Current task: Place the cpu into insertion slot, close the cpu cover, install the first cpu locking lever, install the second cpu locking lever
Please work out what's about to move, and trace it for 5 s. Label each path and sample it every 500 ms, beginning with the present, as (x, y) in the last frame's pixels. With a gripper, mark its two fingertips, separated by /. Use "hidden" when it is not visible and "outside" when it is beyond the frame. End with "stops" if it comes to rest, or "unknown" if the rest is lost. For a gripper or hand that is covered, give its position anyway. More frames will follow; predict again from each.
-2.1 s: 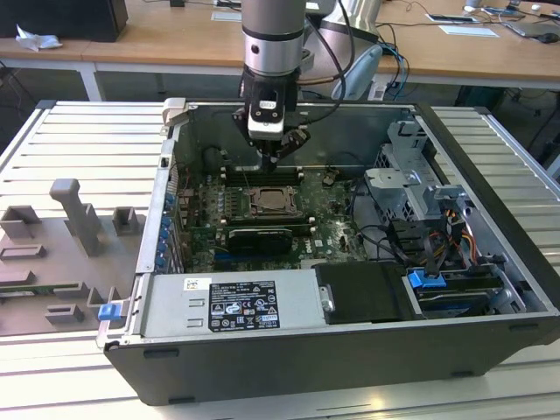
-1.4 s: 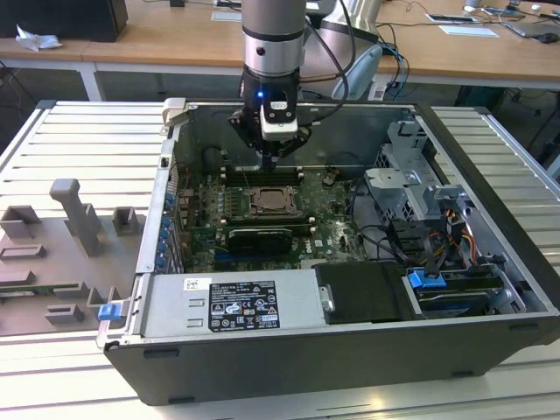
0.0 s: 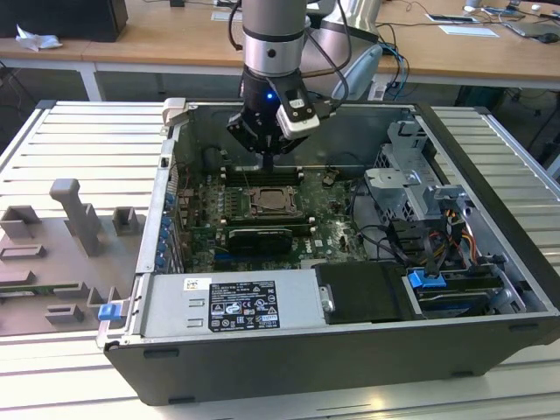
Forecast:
first metal CPU locking lever: (246, 178) (246, 178) (246, 178) (246, 178) (247, 178) (248, 178) (256, 179) (264, 180) stops
gripper: (268, 171)/(268, 171) (268, 171)/(267, 171) (260, 171)/(260, 171) (244, 171)/(244, 171) (233, 171)/(232, 171) (238, 167)/(238, 167) (249, 167)/(249, 167) (261, 167)/(261, 167) (264, 170)/(264, 170) (269, 173)/(268, 173) (270, 174)/(270, 174)

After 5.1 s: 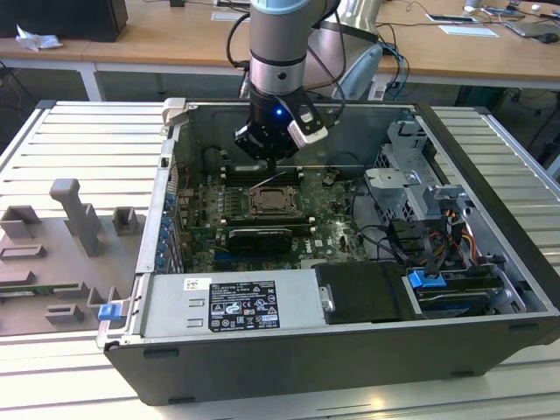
gripper: (271, 174)/(270, 174) (272, 175)/(272, 175) (275, 176)/(274, 176) (277, 178)/(276, 179) (278, 181)/(278, 181) stops

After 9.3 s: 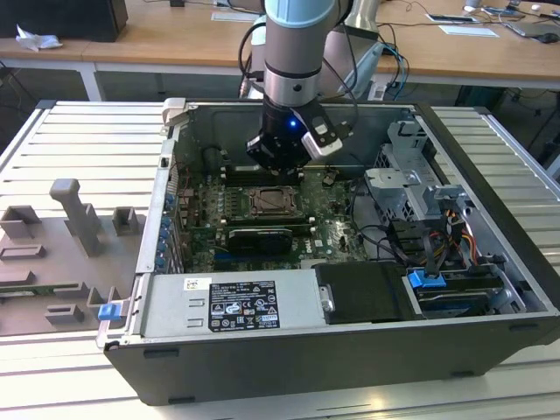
gripper: (281, 184)/(281, 184) (282, 189)/(282, 189) (283, 189)/(282, 189) (283, 193)/(283, 193) (284, 194)/(284, 194) (285, 196)/(284, 196) (286, 202)/(285, 202) (284, 205)/(283, 205) (278, 204)/(278, 204) (270, 205)/(270, 205) (268, 209)/(268, 209)

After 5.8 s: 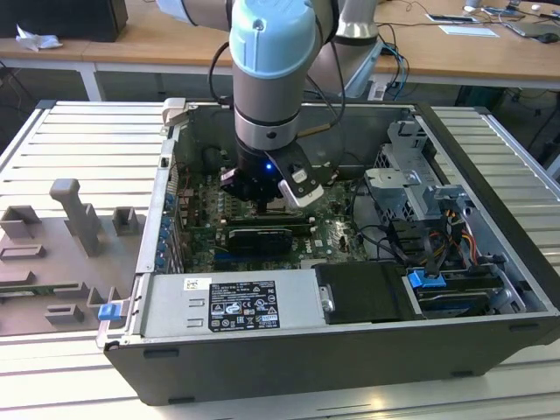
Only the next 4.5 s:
gripper: (262, 211)/(262, 211) (258, 212)/(258, 212) (255, 213)/(255, 213) (253, 214)/(253, 214) (251, 215)/(251, 215) (250, 215)/(250, 215) (250, 215)/(249, 215) (248, 215)/(248, 215) stops

